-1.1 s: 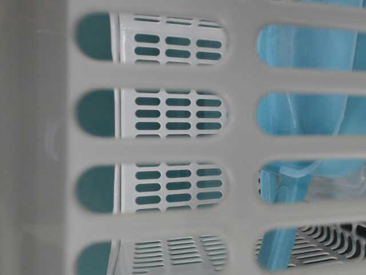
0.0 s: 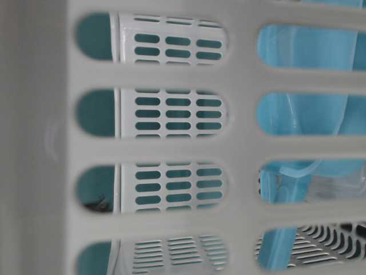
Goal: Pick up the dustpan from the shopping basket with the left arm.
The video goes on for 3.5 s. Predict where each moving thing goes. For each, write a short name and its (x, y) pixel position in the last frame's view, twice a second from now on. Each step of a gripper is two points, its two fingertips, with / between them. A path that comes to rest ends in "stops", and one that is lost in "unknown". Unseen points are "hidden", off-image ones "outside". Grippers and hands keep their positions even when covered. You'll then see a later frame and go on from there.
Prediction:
blue plastic dustpan: (317, 106) (317, 106) (305, 107) (274, 109) hidden hidden hidden hidden
black robot gripper: (110, 209)/(94, 228) (227, 204)/(216, 225) (274, 202)/(268, 222) (220, 202)/(222, 217) outside outside outside outside

